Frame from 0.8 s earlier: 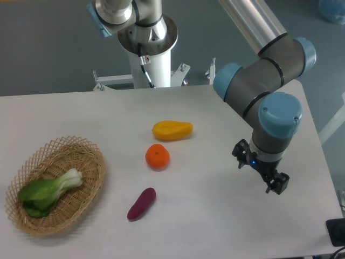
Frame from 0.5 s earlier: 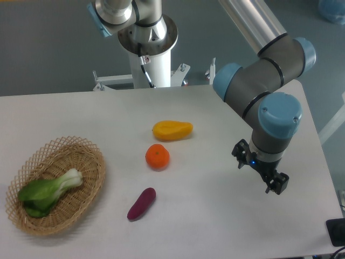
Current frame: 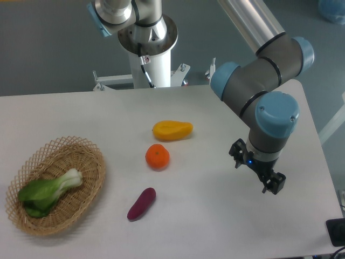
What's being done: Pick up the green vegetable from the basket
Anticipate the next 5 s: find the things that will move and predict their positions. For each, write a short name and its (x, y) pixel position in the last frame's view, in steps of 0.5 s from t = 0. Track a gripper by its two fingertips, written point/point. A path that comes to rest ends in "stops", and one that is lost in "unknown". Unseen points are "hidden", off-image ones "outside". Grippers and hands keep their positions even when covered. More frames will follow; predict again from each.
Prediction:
green bok choy: (47, 194) (47, 194) (47, 194) (47, 194) (47, 194) (47, 194) (47, 194) (47, 194) (48, 196) (44, 197) (67, 199)
gripper: (265, 190)/(240, 168) (232, 191)/(208, 168) (185, 197)/(157, 180) (148, 182)/(123, 163) (107, 183)/(84, 163) (84, 184)/(64, 164) (79, 191)/(59, 171) (78, 190)/(58, 171) (71, 184)/(65, 178) (62, 181)/(59, 178) (82, 182)/(79, 179)

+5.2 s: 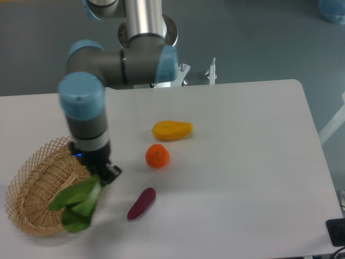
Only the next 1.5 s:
green bok choy: (80, 201) (144, 193) (199, 190) (230, 197)
gripper: (103, 180)/(99, 178) (156, 173)/(152, 170) (217, 169)/(212, 167) (251, 178)/(246, 174)

